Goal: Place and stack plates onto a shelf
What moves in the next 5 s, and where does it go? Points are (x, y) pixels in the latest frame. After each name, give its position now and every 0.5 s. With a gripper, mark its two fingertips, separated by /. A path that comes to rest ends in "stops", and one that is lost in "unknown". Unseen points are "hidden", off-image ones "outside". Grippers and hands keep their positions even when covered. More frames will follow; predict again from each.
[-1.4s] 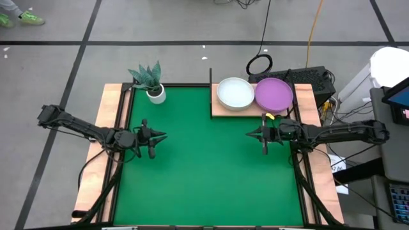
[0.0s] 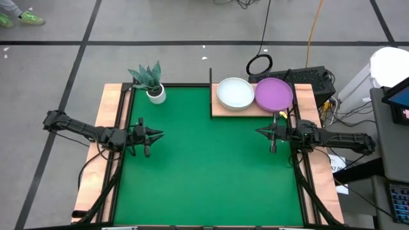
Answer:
robot's right gripper: (255, 131)/(255, 131) (256, 134)/(256, 134) (256, 138)/(256, 138) stops

